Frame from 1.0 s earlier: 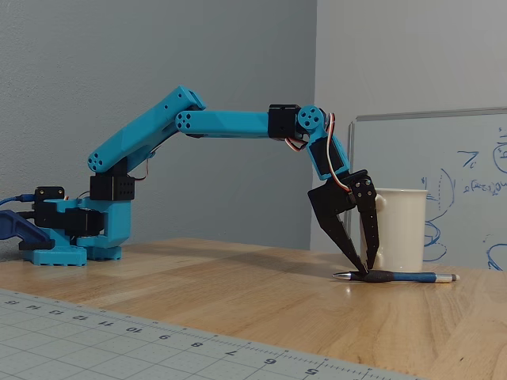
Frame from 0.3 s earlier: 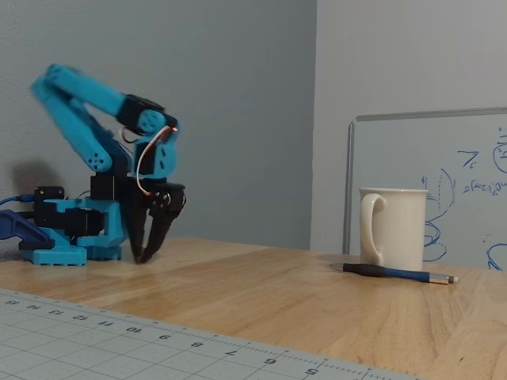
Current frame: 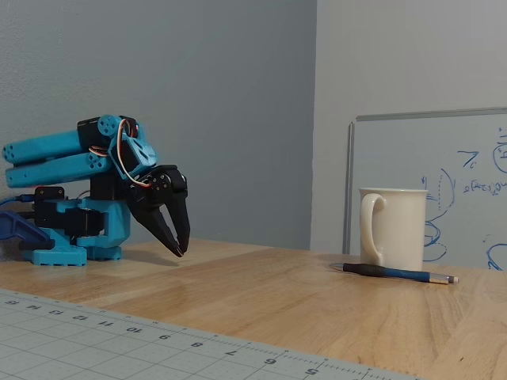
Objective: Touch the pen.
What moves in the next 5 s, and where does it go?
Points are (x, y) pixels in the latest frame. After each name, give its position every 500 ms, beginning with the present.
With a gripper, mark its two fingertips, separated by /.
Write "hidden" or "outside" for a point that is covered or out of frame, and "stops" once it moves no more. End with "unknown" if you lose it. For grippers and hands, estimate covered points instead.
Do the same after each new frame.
white mug: (393, 229) (393, 229) (393, 229) (393, 229) (393, 229) (393, 229) (393, 229) (396, 229) (400, 230) stops
black robot gripper: (180, 256)/(185, 253) (181, 256)/(185, 253) (182, 256)/(187, 252) (220, 231)/(225, 225) (268, 201)/(273, 196) (331, 199)/(335, 193) (388, 226)/(392, 220) (412, 248)/(416, 241) (417, 254)/(421, 248) (413, 265)/(417, 259) (411, 273)/(415, 268)

